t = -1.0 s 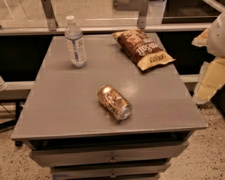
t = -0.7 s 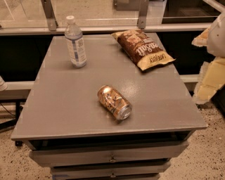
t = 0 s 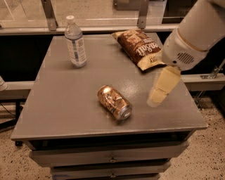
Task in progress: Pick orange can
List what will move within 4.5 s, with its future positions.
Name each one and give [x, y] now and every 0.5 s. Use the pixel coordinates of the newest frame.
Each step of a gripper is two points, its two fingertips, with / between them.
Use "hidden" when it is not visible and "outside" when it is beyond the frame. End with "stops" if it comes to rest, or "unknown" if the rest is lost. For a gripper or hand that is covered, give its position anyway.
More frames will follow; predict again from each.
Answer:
orange can: [115, 103] [115, 103] [115, 103] [114, 104] [114, 105] [113, 105] [113, 102] [113, 97] [111, 89] [112, 81]
robot gripper: [152, 104]/[152, 92] [122, 106]/[124, 94] [102, 110]/[106, 97] [100, 110]/[106, 98] [99, 110]/[105, 99] [98, 108]/[105, 98] [99, 104]/[106, 94] [100, 98]/[106, 88] [99, 89]/[105, 78] [100, 80]/[106, 69]

